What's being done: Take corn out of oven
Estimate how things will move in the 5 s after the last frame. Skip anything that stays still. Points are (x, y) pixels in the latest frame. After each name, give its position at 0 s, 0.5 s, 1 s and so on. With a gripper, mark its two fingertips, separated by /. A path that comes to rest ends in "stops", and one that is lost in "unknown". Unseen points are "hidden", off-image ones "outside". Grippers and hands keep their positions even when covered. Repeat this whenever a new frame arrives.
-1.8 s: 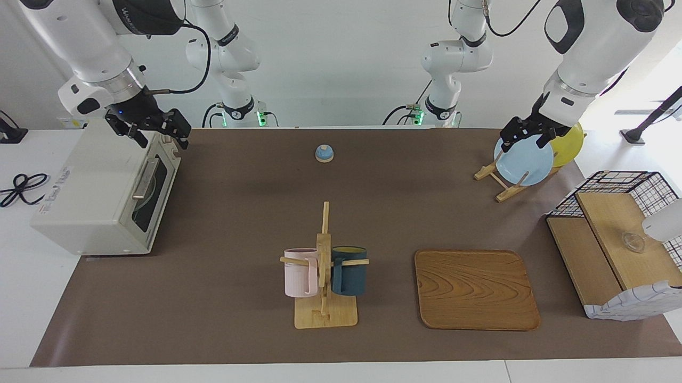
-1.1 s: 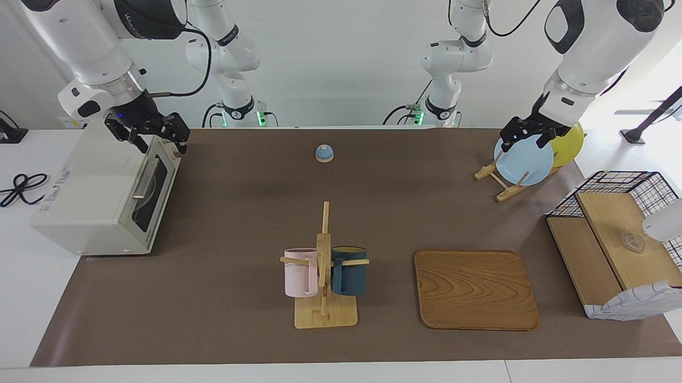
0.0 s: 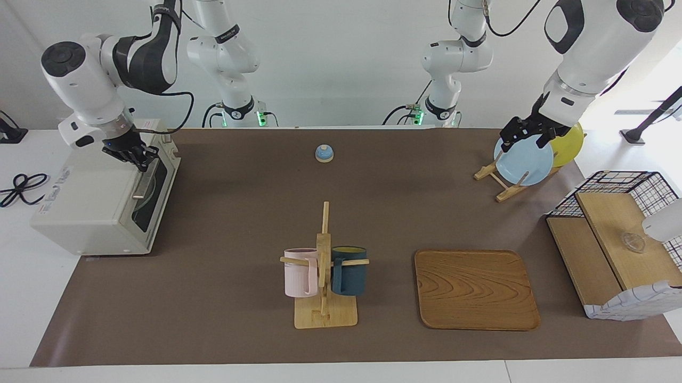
toaster oven door: (150, 193) (150, 193) (150, 193) (152, 193) (163, 197) (176, 202) (183, 208) stops
yellow corn cob: hidden hidden hidden hidden (132, 188) (140, 188) (148, 189) stops
robot's right gripper: (144, 169)/(144, 169) (143, 170)/(143, 170) (144, 171)/(144, 171) (146, 172)/(146, 172) (176, 180)/(177, 180) (202, 201)/(203, 201) (215, 213)/(215, 213) (216, 215)/(216, 215) (215, 213)/(215, 213) (185, 198)/(205, 200) (172, 193)/(192, 196)

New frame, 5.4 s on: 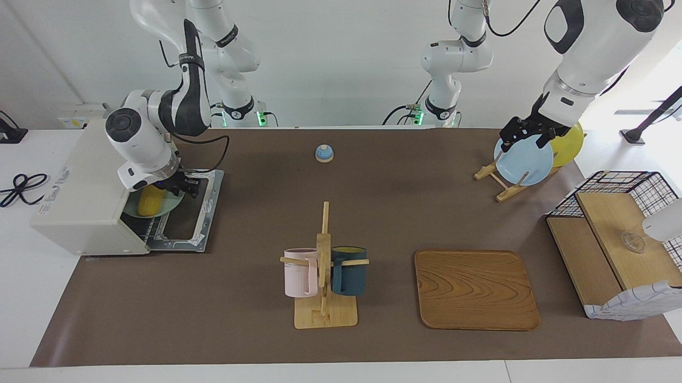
light green plate: (151, 193) (155, 188) (199, 187) (267, 192) (318, 199) (340, 201) stops
yellow corn cob: (153, 190) (149, 186) (192, 185) (261, 189) (314, 196) (336, 199) stops
robot's left gripper: (507, 149)/(539, 145) (507, 149)/(540, 145) (508, 149)/(540, 145) (505, 149)/(538, 145) (505, 150)/(537, 146) (499, 153)/(532, 150) (492, 156)/(526, 153) (443, 163)/(477, 166) (378, 177)/(409, 182) (341, 193)/(370, 200) (328, 202)/(355, 210)
robot's right gripper: (177, 193)/(195, 196) (184, 188)/(185, 188) (221, 181)/(222, 181) (299, 177)/(300, 177) (356, 200)/(357, 200) (369, 195)/(372, 195) (347, 201)/(374, 203) (251, 187)/(285, 192) (185, 154)/(222, 158) (160, 139)/(198, 140) (161, 142)/(198, 141)

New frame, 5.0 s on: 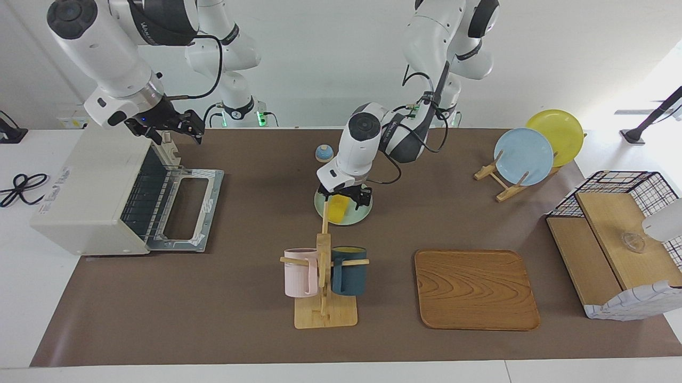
yellow corn cob: (340, 199) (340, 199) (340, 199) (342, 200) (347, 201) (385, 215) (437, 249) (467, 277) (469, 286) stops
robot's left gripper: (327, 202)/(355, 210) (326, 205)/(353, 211) (326, 206)/(352, 212) (333, 211)/(348, 214) (339, 212)/(355, 215) (377, 226)/(394, 228) (439, 269)/(457, 268) (464, 293)/(482, 293) (463, 301)/(481, 301) (463, 300)/(488, 301) (473, 284)/(507, 285)
robot's right gripper: (161, 142)/(198, 141) (151, 143)/(188, 143) (146, 143)/(182, 143) (145, 142)/(182, 141) (145, 142)/(182, 142) (146, 142)/(182, 142) (151, 143)/(185, 143) (213, 162)/(218, 162) (227, 183)/(227, 183) stops

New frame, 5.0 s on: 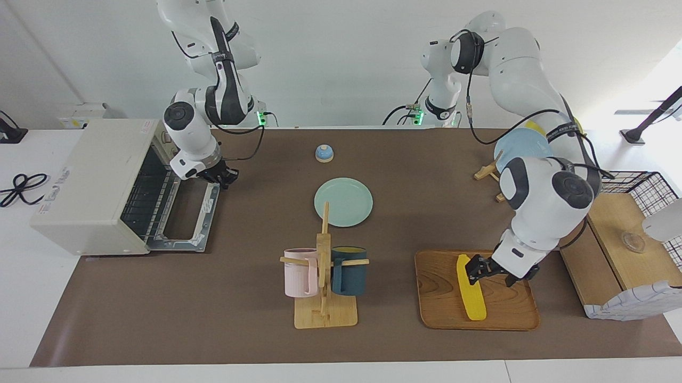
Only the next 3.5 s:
toaster oven door: (185, 211) (183, 208) (168, 199) (155, 194) stops
robot's left gripper: (475, 283)/(509, 284) (505, 230)/(540, 229) (516, 178)/(552, 176) (529, 142)/(563, 138) (518, 136)/(552, 133) (519, 140)/(553, 136) (514, 147)/(549, 143) (513, 146)/(547, 143)
robot's right gripper: (226, 187)/(226, 187) (223, 186)/(223, 186) (191, 170)/(191, 170) (155, 155)/(155, 155) (158, 130)/(162, 130) (146, 130)/(180, 129) (153, 140)/(190, 140) (145, 139)/(182, 140)

